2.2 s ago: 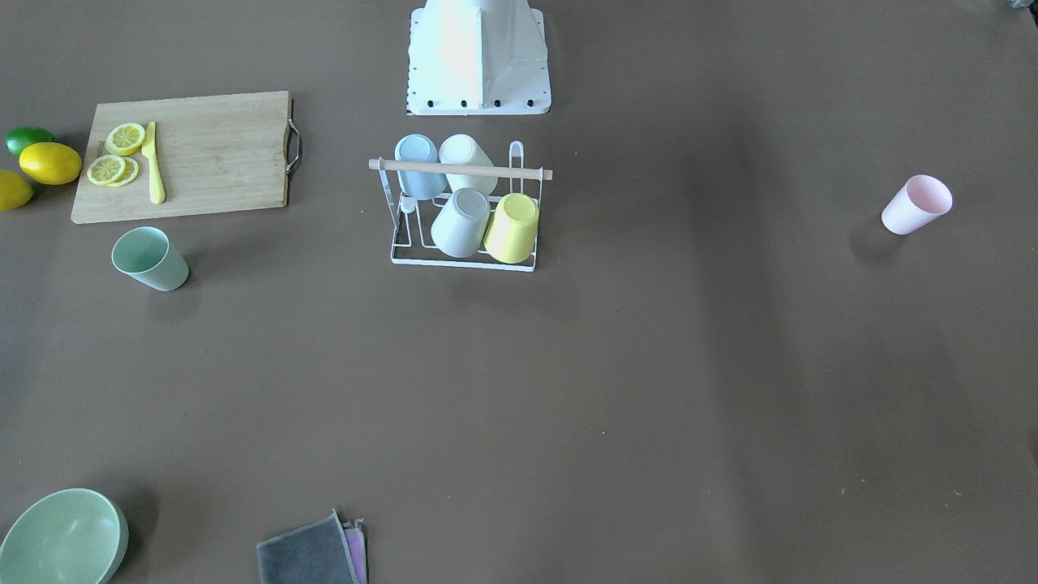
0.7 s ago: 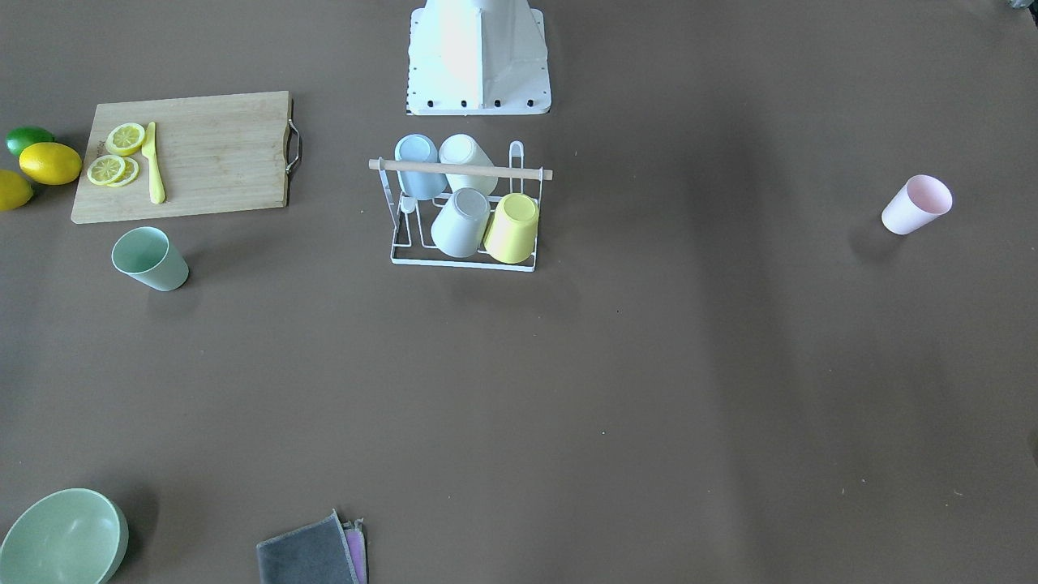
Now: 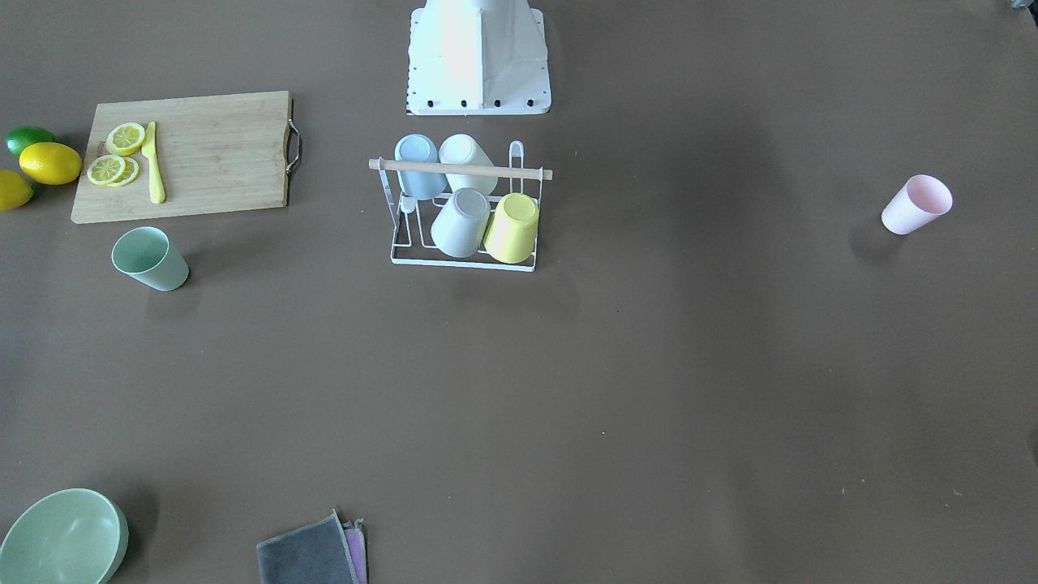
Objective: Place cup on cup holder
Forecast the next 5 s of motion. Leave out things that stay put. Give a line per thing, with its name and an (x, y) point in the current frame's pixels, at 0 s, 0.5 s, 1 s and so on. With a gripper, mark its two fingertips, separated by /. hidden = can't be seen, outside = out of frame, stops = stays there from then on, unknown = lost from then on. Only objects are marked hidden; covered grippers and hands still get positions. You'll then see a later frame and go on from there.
robot's left gripper: outside outside outside outside/(1020, 202) outside/(967, 203) (1009, 214)/(950, 182) (979, 213)/(935, 173) (965, 215)/(929, 173) (927, 213)/(898, 169) (909, 210)/(885, 165) (925, 222)/(903, 176)
robot's right gripper: outside outside outside outside outside outside outside (0, 260)/outside (78, 257)/outside (134, 248)/(57, 281) (169, 224)/(101, 256)

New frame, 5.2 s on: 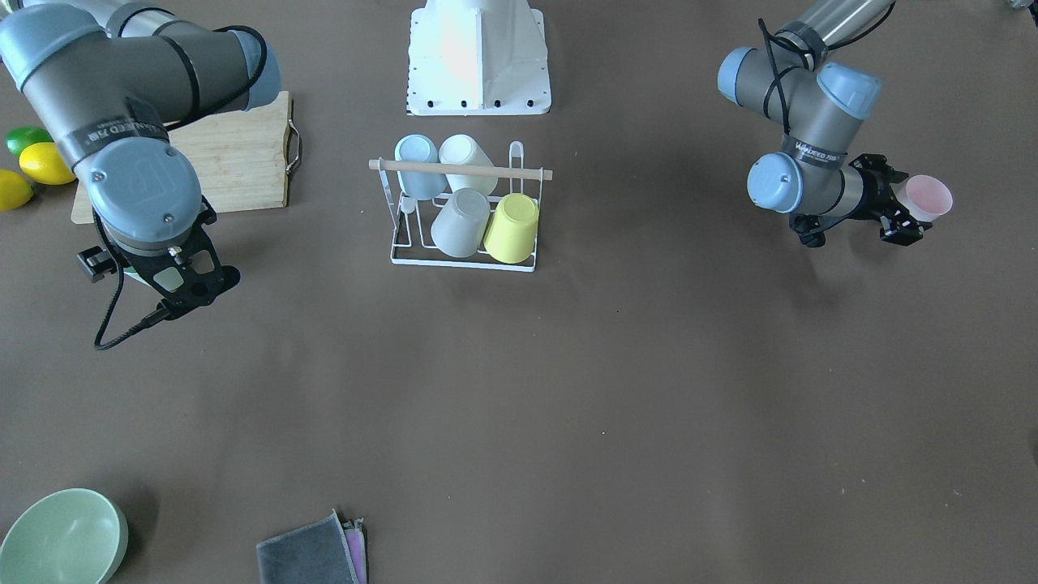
robot's left gripper: (926, 225)/(905, 179) (921, 225)/(899, 180) (925, 224)/(903, 180) (931, 225)/(909, 182) (941, 223)/(918, 181) (939, 226)/(917, 184) (939, 226)/(917, 184) (943, 225)/(922, 183) (949, 224)/(927, 183) stops
robot's right gripper: (184, 230)/(118, 263) (193, 255)/(135, 293) (202, 264)/(148, 304) (203, 262)/(150, 301) (192, 247)/(141, 288) (183, 245)/(133, 286) (178, 238)/(129, 279) (174, 235)/(126, 275) (172, 235)/(124, 275) (170, 237)/(127, 274) (159, 241)/(125, 271)

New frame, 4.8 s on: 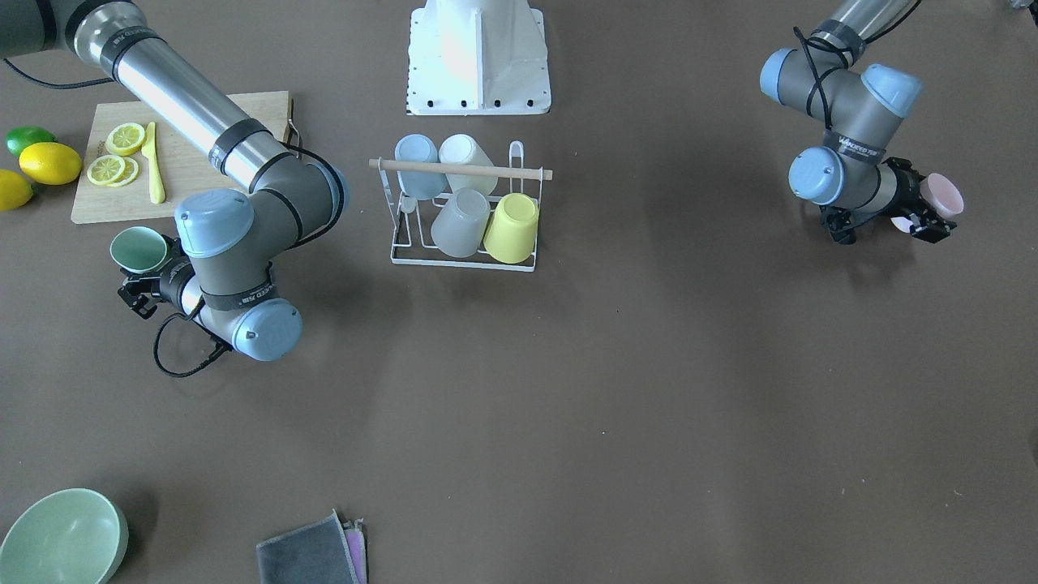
mint green cup: (149, 258) (133, 253) hidden hidden hidden hidden (282, 264) (289, 257) (295, 249) (306, 236) (335, 202)
pink cup: (928, 203) (932, 203) (935, 205) (938, 208) (944, 216) (954, 230) (965, 244) (937, 250) (907, 254) (882, 260) (872, 268)
robot's left gripper: (951, 225)/(929, 184) (954, 226)/(932, 185) (951, 226)/(931, 189) (948, 227)/(932, 197) (976, 233)/(954, 201) (1009, 235)/(978, 204) (986, 266)/(951, 234) (968, 273)/(932, 239) (909, 282)/(876, 249) (899, 297)/(863, 266) (892, 306)/(851, 279)
robot's right gripper: (164, 240)/(129, 270) (150, 236)/(114, 267) (161, 227)/(122, 258) (166, 227)/(126, 260) (210, 241)/(174, 280) (278, 245)/(245, 287) (305, 242)/(274, 289) (293, 269)/(262, 317) (293, 257)/(261, 309) (337, 217)/(317, 268) (352, 184)/(344, 231)

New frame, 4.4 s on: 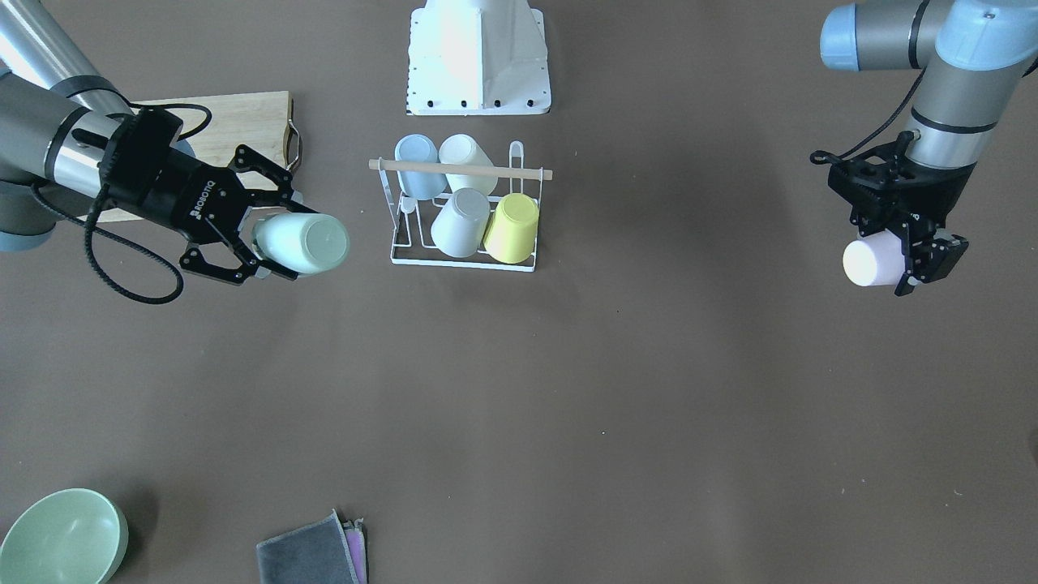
mint green cup: (300, 243) (329, 210) (360, 186) (389, 181) (394, 186) (399, 190) (403, 190) (404, 190) (401, 190) (398, 196) (398, 207)
pink cup: (884, 258) (874, 266) (827, 250) (725, 191) (662, 135) (600, 82) (553, 91) (523, 98) (516, 104) (513, 113) (513, 122)
robot's left gripper: (900, 292)/(865, 261) (896, 306)/(856, 278) (853, 297)/(815, 270) (707, 215)/(684, 186) (638, 133)/(624, 103) (580, 107)/(572, 77) (523, 112)/(521, 82) (498, 121)/(498, 91) (492, 125)/(492, 96) (493, 135)/(492, 108) (494, 143)/(493, 116)
robot's right gripper: (325, 225)/(302, 276) (351, 191)/(340, 238) (372, 169)/(367, 215) (404, 169)/(395, 212) (407, 179)/(394, 220) (417, 177)/(402, 218) (420, 179)/(403, 219) (424, 177)/(408, 217) (417, 178)/(401, 218) (417, 177)/(401, 217) (415, 168)/(393, 222)

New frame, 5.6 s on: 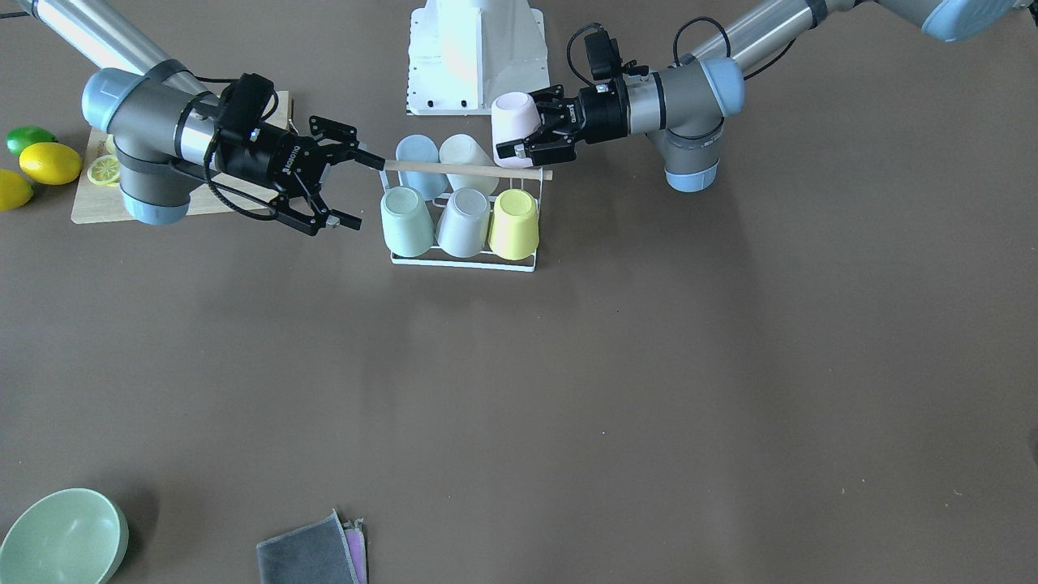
pink cup: (516, 130) (515, 132) (514, 135) (515, 146) (517, 156) stops
robot's left gripper: (497, 151)/(495, 124) (496, 152)/(494, 125) (496, 154)/(494, 127) (501, 157)/(498, 121) (500, 156)/(497, 120) (500, 143)/(496, 105) (540, 170)/(527, 129) (618, 233)/(591, 190) (739, 267)/(695, 229) (879, 260)/(818, 229) outside/(979, 196)
robot's right gripper: (384, 169)/(363, 224) (260, 176)/(236, 236) (135, 209)/(92, 262) outside outside outside outside outside outside outside outside

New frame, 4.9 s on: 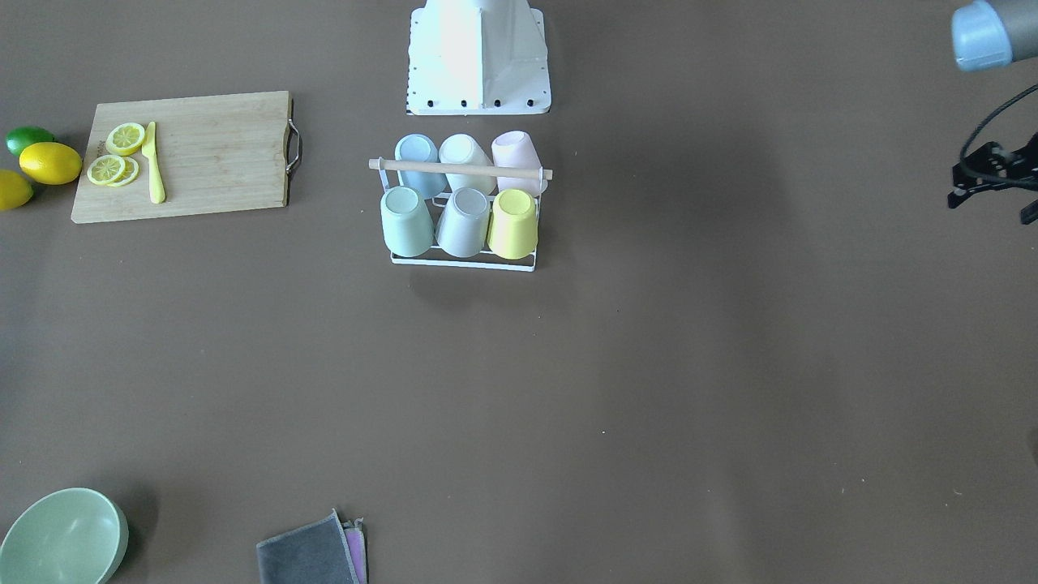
robot's left gripper: (1024, 216)/(958, 202) outside outside outside outside outside outside stops

